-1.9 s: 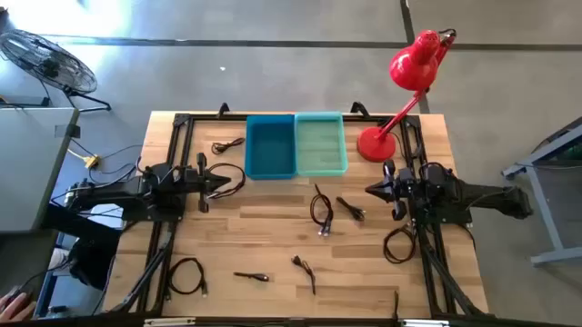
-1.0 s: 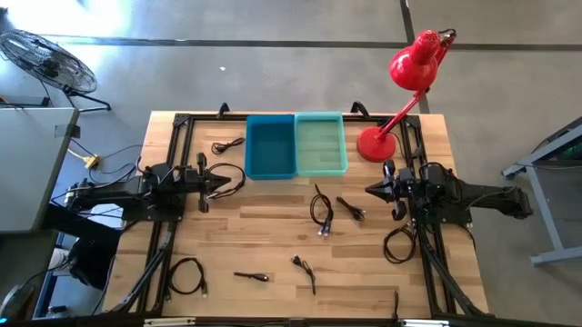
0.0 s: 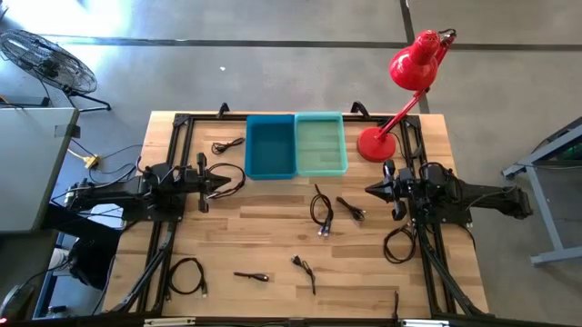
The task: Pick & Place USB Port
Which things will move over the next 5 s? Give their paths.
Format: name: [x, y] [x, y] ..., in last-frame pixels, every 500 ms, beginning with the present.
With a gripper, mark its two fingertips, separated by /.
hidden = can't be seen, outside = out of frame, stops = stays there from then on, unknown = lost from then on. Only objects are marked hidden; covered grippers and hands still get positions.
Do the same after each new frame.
robot's left gripper: [231, 181]/[231, 181] [231, 181]/[231, 181] [231, 181]/[231, 181] [231, 181]/[231, 181] [231, 180]/[231, 180] [230, 182]/[230, 182] [212, 159]/[212, 163] [211, 150]/[213, 160] [211, 149]/[213, 159] [212, 153]/[214, 163] [213, 154]/[214, 163]
robot's right gripper: [365, 190]/[365, 190] [365, 189]/[365, 189] [372, 182]/[372, 182] [371, 179]/[371, 179] [368, 177]/[368, 177] [368, 172]/[368, 172] [393, 142]/[395, 135] [394, 140]/[398, 132] [375, 168]/[378, 160] [363, 178]/[365, 170] [362, 181]/[366, 169]

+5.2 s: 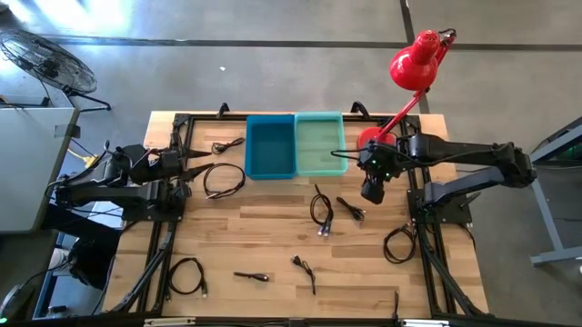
short bundled black USB cable: [351, 209] [351, 209] [351, 209] [351, 209] [351, 208] [346, 199] [331, 179] [315, 168] [307, 165] [307, 145] [309, 115]
robot's left gripper: [212, 154]/[214, 163] [212, 154]/[214, 163] [212, 153]/[214, 162] [212, 154]/[214, 163] [212, 153]/[214, 163] [212, 153]/[214, 162] [224, 155]/[225, 164] [254, 160]/[254, 171] [260, 162]/[260, 173] stops
robot's right gripper: [362, 187]/[366, 176] [357, 202]/[361, 192] [355, 208]/[358, 199] [352, 216]/[356, 207] [354, 211]/[355, 208] [351, 206]/[351, 205] [336, 177]/[337, 175] [321, 173]/[321, 170] [312, 167]/[312, 164] [311, 153]/[311, 151] [314, 118]/[315, 116]

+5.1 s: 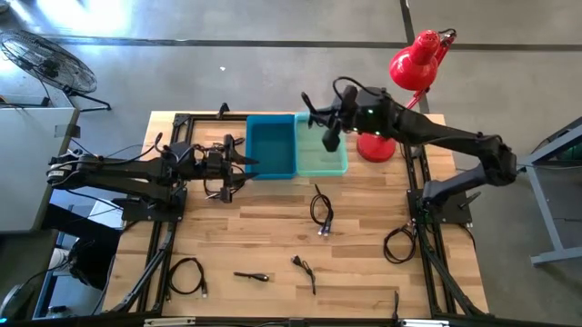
short bundled black USB cable: [309, 109] [310, 114] [312, 124] [313, 135] [315, 144] stops
robot's left gripper: [261, 163]/[260, 173] [261, 164]/[261, 174] [261, 164]/[261, 174] [261, 165]/[261, 175] [260, 171]/[259, 181] [231, 172]/[230, 181] [231, 172]/[230, 181] [236, 179]/[235, 187] [237, 182]/[236, 190] stops
robot's right gripper: [313, 115]/[314, 114] [314, 121]/[316, 119] [315, 136]/[316, 135] [318, 140]/[321, 137] [310, 141]/[315, 135] [290, 160]/[289, 155] [324, 216]/[320, 214] [326, 208]/[326, 199] [318, 206]/[318, 196] stops

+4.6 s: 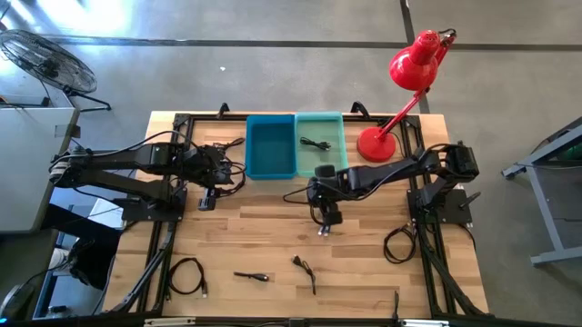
looped black cable with silver plugs: [322, 211] [322, 213] [313, 209] [302, 200] [290, 179] [289, 177] [288, 178] [284, 177] [261, 163] [257, 141] [271, 139]
robot's left gripper: [233, 184]/[232, 193] [233, 184]/[232, 193] [236, 183]/[235, 192] [254, 175]/[253, 184] [267, 165]/[268, 173] [282, 175]/[282, 183] [284, 177]/[284, 178] [283, 175]/[283, 175] [261, 165]/[261, 166] [263, 138]/[263, 138] [271, 141]/[271, 142]
robot's right gripper: [318, 204]/[316, 194] [319, 206]/[317, 196] [317, 200]/[317, 199] [306, 182]/[306, 182] [295, 153]/[295, 153] [293, 153]/[293, 152] [293, 154]/[293, 153] [295, 155]/[296, 149] [325, 155]/[328, 147] [347, 155]/[350, 147] [347, 156]/[351, 148]

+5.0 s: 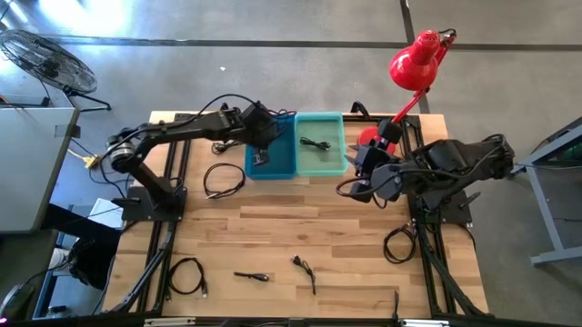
robot's left gripper: [271, 141]/[271, 142] [266, 139]/[266, 140] [264, 136]/[265, 140] [264, 134]/[265, 141] [276, 160]/[275, 166] [284, 197]/[280, 202] [284, 219]/[280, 227] [281, 226]/[276, 233] [271, 242]/[265, 249] stops
robot's right gripper: [347, 156]/[351, 148] [347, 155]/[351, 148] [347, 156]/[351, 148] [349, 165]/[351, 157] [379, 202]/[380, 195] [399, 235]/[400, 229] [401, 287]/[402, 282] [395, 309]/[396, 306] outside outside [378, 313]/[378, 313]

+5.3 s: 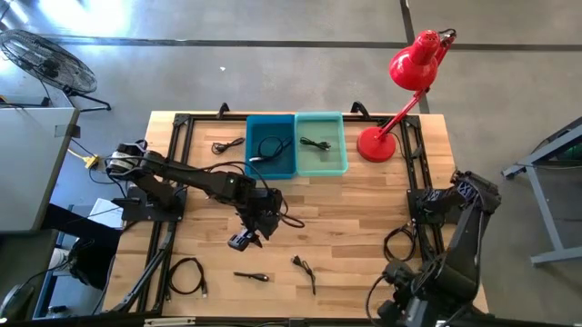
robot's left gripper: [268, 241]/[262, 248] [269, 236]/[263, 243] [268, 233]/[263, 241] [267, 231]/[262, 238] [267, 229]/[262, 236] [267, 229]/[261, 236] [255, 231]/[250, 238] [257, 232]/[251, 239] [258, 232]/[253, 239] [262, 233]/[257, 241] [279, 240]/[274, 247]
robot's right gripper: [402, 299]/[402, 299] [398, 317]/[398, 317] [395, 308]/[395, 308] [389, 308]/[392, 302] [395, 307]/[409, 298] [391, 312]/[405, 305] [394, 309]/[409, 302] [394, 311]/[407, 305] [390, 313]/[401, 308] [390, 304]/[390, 304] [357, 265]/[357, 265]

